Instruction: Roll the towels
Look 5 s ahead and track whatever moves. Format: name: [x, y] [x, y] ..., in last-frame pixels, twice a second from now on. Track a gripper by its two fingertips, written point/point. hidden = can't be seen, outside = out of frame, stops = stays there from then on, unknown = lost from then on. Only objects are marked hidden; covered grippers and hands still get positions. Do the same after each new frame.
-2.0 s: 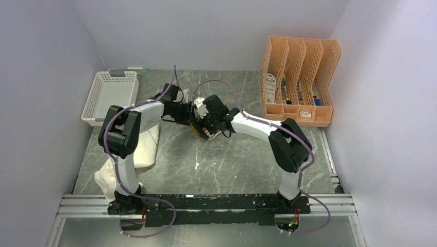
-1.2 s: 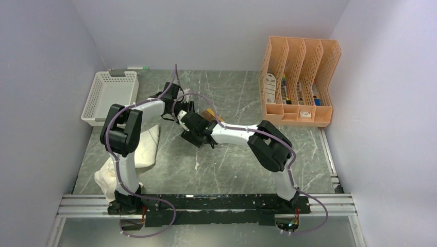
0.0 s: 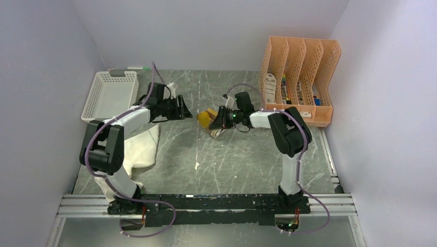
robot's left gripper: [184, 118]/[193, 116] [198, 122]/[206, 121] [200, 122]/[208, 121] [201, 121]/[209, 122] [202, 121]/[210, 121] [201, 121]/[209, 121] [184, 120]/[194, 119] [182, 119]/[192, 119] [195, 120]/[204, 120] [199, 120]/[208, 120] [201, 120]/[210, 120]
robot's right gripper: [209, 128]/[211, 129] [209, 132]/[210, 133] [206, 132]/[211, 132] [205, 130]/[219, 120] [202, 135]/[214, 123] [212, 133]/[217, 128] [210, 132]/[212, 130] [211, 125]/[212, 125] [208, 130]/[209, 131] [205, 132]/[210, 132] [203, 139]/[216, 129]

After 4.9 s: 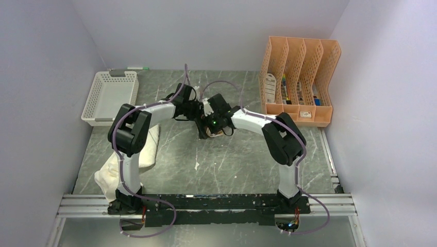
yellow and brown towel: [213, 125] hidden hidden [215, 121] hidden [218, 120] [216, 124] [218, 125] [218, 126] [216, 125] [162, 103]
robot's left gripper: [201, 120]/[210, 120] [201, 120]/[210, 120] [202, 120]/[211, 120] [204, 120]/[212, 120] [182, 120]/[191, 117] [192, 127]/[200, 123] [209, 122]/[216, 119] [216, 120]/[227, 121] [217, 120]/[228, 123] [217, 119]/[219, 120] [160, 92]/[163, 93]
robot's right gripper: [201, 137]/[213, 130] [210, 134]/[223, 122] [203, 136]/[216, 124] [210, 130]/[213, 128] [212, 129]/[215, 128] [220, 130]/[222, 130] [215, 134]/[217, 135] [214, 134]/[216, 135] [216, 134]/[217, 135] [213, 130]/[225, 130] [218, 130]/[229, 126]

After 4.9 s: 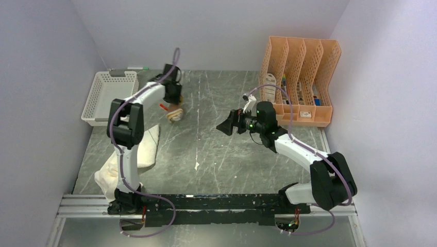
yellow and brown towel: [175, 111] [128, 79] [104, 87] [106, 92] [107, 91] stops
white towel: [129, 160] [129, 160] [129, 160] [129, 160] [129, 160] [129, 160] [129, 160] [132, 158] [147, 148] [205, 114] [186, 120]
robot's left gripper: [176, 102]/[179, 103] [125, 68]/[129, 68] [104, 80]/[107, 80] [106, 83]/[110, 84] [98, 73]/[114, 77] [95, 60]/[119, 65] [153, 142]/[171, 140] [152, 134]/[166, 131] [170, 122]/[171, 122] [242, 85]/[242, 85] [149, 113]/[168, 110]
robot's right gripper: [217, 127]/[229, 123] [221, 135]/[232, 129] [222, 140]/[234, 134] [222, 141]/[234, 135] [222, 142]/[233, 137] [221, 143]/[233, 138] [220, 145]/[231, 139] [221, 144]/[233, 138] [221, 144]/[233, 138] [239, 123]/[257, 121] [238, 122]/[256, 122]

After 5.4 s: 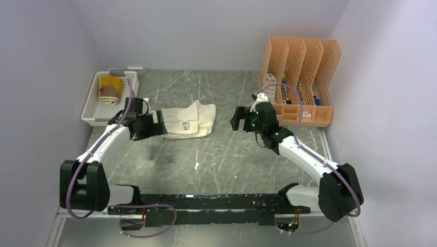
white towel: [186, 120] [186, 120] [186, 120] [187, 97] [234, 100] [222, 104] [207, 107] [194, 109] [193, 111] [189, 109] [180, 102]
robot's left gripper: [149, 136]/[166, 132] [141, 123]/[157, 117] [150, 118]/[151, 117] [157, 46]/[157, 46] [263, 83]/[263, 83] [223, 42]/[224, 43] [191, 49]/[192, 50] [159, 56]/[159, 56] [153, 64]/[154, 64] [149, 64]/[150, 65] [144, 63]/[145, 64]
robot's right gripper: [231, 121]/[248, 120] [228, 123]/[245, 122] [227, 124]/[243, 122] [230, 118]/[248, 116] [246, 118]/[265, 118] [246, 116]/[265, 115] [227, 126]/[243, 120] [224, 146]/[237, 133] [218, 155]/[223, 139] [219, 145]/[220, 142] [229, 119]/[229, 119]

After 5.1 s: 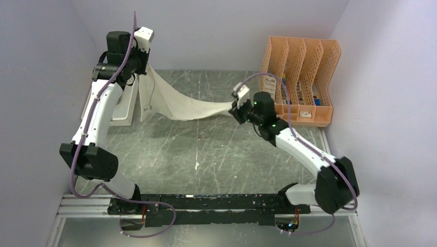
white towel: [179, 101] [194, 87] [201, 132] [203, 150] [201, 118] [197, 107] [197, 108] [198, 108] [198, 108] [200, 113] [200, 113]
robot's left gripper: [144, 63]/[145, 63] [143, 53]/[144, 53] [141, 102]/[142, 103] [155, 109]/[156, 110] [156, 86]/[157, 86] [143, 78]/[156, 81] [147, 87]/[162, 86] [160, 116]/[162, 115] [152, 124]/[152, 124] [152, 134]/[152, 134] [146, 110]/[149, 108]
robot's right gripper: [229, 110]/[229, 110] [238, 59]/[238, 59] [271, 98]/[271, 98] [246, 99]/[246, 99] [244, 74]/[244, 74] [241, 72]/[249, 73] [232, 85]/[242, 86] [240, 115]/[240, 115] [248, 123]/[248, 123] [249, 128]/[249, 128] [249, 111]/[256, 114]

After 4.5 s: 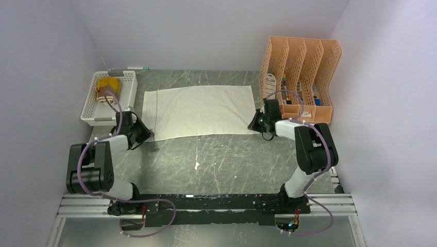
white towel: [200, 113] [200, 113] [200, 113] [200, 113] [200, 113] [200, 113] [199, 112] [199, 112] [196, 100] [198, 104] [198, 108]
robot's left gripper: [152, 134]/[152, 134] [145, 108]/[148, 106] [142, 89]/[152, 87] [141, 92]/[150, 91] [143, 93]/[149, 92] [145, 91]/[146, 91] [144, 88]/[144, 88] [144, 88]/[144, 88] [140, 67]/[140, 67] [144, 82]/[145, 82] [142, 93]/[142, 93]
robot's right gripper: [249, 128]/[249, 128] [249, 110]/[256, 113] [243, 81]/[253, 82] [241, 82]/[252, 83] [240, 83]/[251, 83] [240, 83]/[251, 84] [245, 86]/[254, 85] [248, 85]/[248, 85] [249, 75]/[249, 75] [257, 73]/[257, 73] [254, 106]/[254, 106]

